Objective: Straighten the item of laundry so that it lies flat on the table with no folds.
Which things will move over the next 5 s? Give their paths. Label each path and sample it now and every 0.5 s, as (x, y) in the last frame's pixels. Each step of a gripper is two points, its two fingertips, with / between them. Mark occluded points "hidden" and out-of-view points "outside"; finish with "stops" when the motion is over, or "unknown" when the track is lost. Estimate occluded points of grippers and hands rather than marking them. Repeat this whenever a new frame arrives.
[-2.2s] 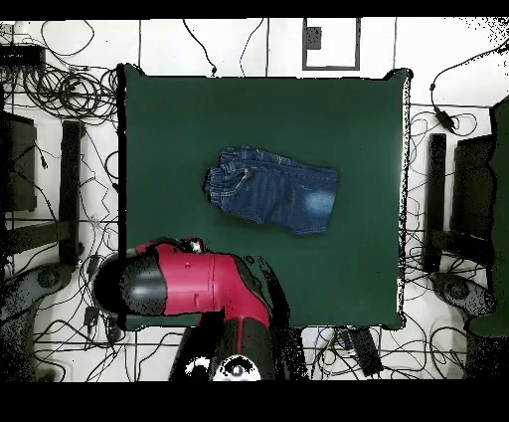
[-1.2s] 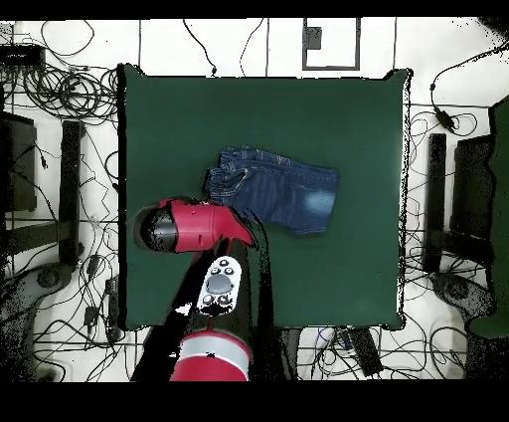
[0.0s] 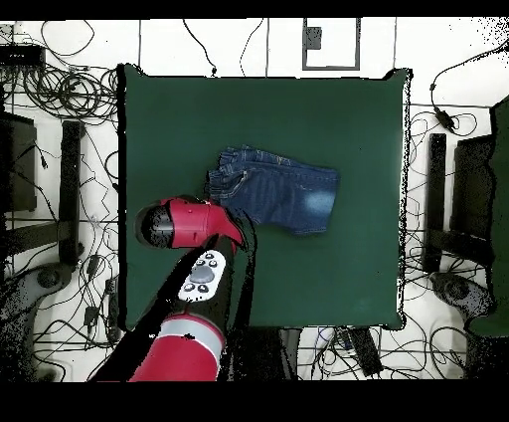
gripper: (199, 201)/(213, 202) (194, 193)/(209, 194) (198, 186)/(214, 188) (206, 188)/(220, 191) (209, 189)/(223, 192) (210, 187)/(224, 190) (218, 186)/(218, 186) (218, 186)/(218, 186) (217, 186)/(217, 186) (217, 185)/(217, 185) (209, 179)/(223, 183)

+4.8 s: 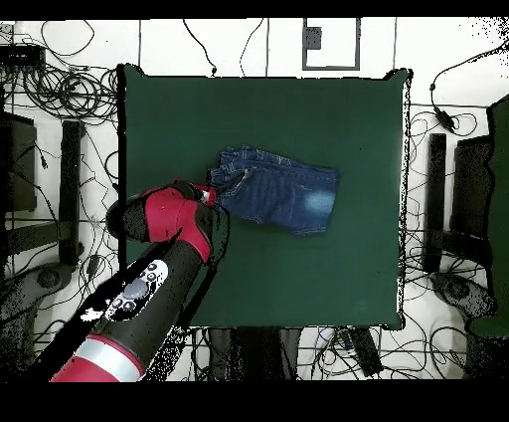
gripper: (210, 181)/(222, 185) (209, 177)/(223, 182) (208, 176)/(222, 180) (211, 172)/(225, 177) stops

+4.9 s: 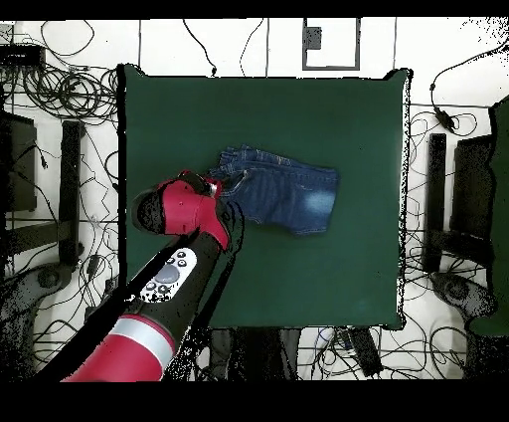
blue denim jeans: (273, 190) (273, 190) (273, 190) (273, 190) (272, 191) (272, 192) (270, 193) (266, 195) (256, 200) (243, 204) (233, 206)
gripper: (212, 172)/(226, 177) (211, 174)/(225, 179) (215, 180)/(229, 185) (214, 181)/(228, 186) (222, 186)/(222, 186) (218, 189)/(218, 189) (213, 196)/(213, 196) (208, 209)/(208, 209) (196, 219)/(196, 219) (175, 233)/(175, 233) (162, 240)/(162, 240)

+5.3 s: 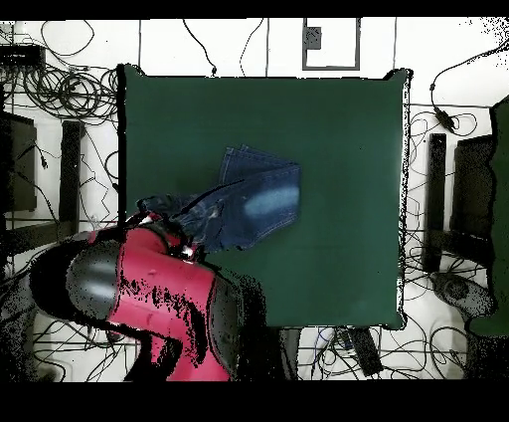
blue denim jeans: (230, 205) (259, 202) (275, 202) (293, 203) (327, 207) (369, 216) (398, 218) (420, 212) (430, 205) (438, 199) (454, 193)
gripper: (190, 229)/(190, 229) (268, 237)/(268, 237) (304, 252)/(304, 252) (332, 245)/(332, 245) (402, 247)/(402, 247) (462, 250)/(462, 250) (501, 248)/(501, 248) outside outside outside outside

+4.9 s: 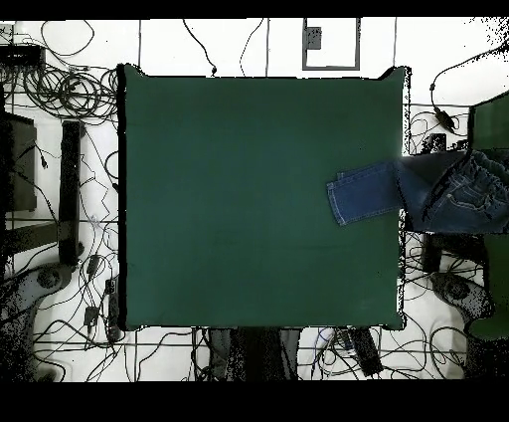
blue denim jeans: (452, 193) (464, 193) (483, 190) (495, 195) (497, 200) (476, 190) (462, 193) (427, 202) (388, 201) (364, 197) (351, 195)
gripper: outside outside outside outside outside outside outside (482, 216)/(482, 216) (423, 208)/(423, 208) (370, 203)/(370, 203) (328, 204)/(328, 204)

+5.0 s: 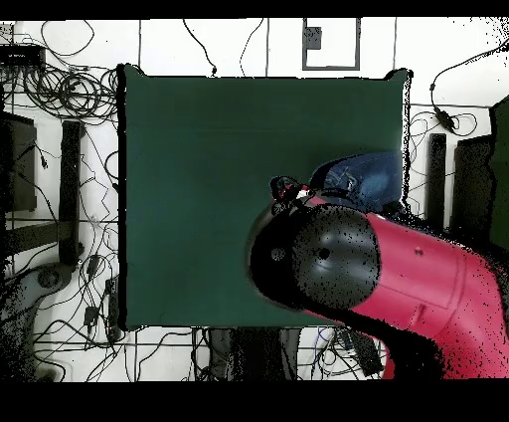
blue denim jeans: (351, 195) (332, 197) (317, 197) (302, 195) (296, 193) stops
gripper: (328, 204)/(328, 204) (282, 210)/(282, 210) (251, 210)/(251, 210) (225, 210)/(238, 218) (226, 209)/(246, 221) (245, 209)/(265, 222) (265, 196)/(283, 209) (273, 181)/(286, 195) (274, 179)/(286, 192) (273, 183)/(284, 197) (269, 173)/(279, 187)

